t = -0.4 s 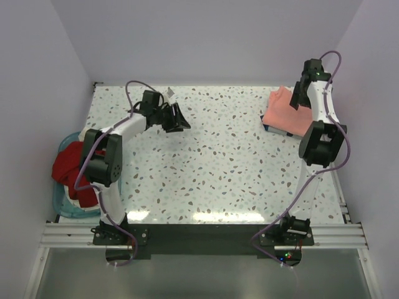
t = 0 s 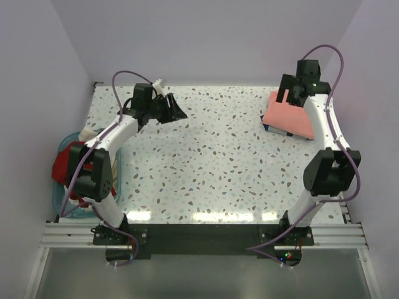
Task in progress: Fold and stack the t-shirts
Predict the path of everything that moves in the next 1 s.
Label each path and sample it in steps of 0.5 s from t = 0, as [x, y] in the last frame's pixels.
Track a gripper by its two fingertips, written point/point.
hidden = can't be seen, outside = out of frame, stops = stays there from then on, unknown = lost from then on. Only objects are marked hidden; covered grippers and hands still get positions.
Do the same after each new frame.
robot's left gripper: [179, 119]/[186, 116] [164, 117]/[173, 114] unknown
robot's right gripper: [282, 101]/[304, 105] [227, 140]/[246, 138] unknown

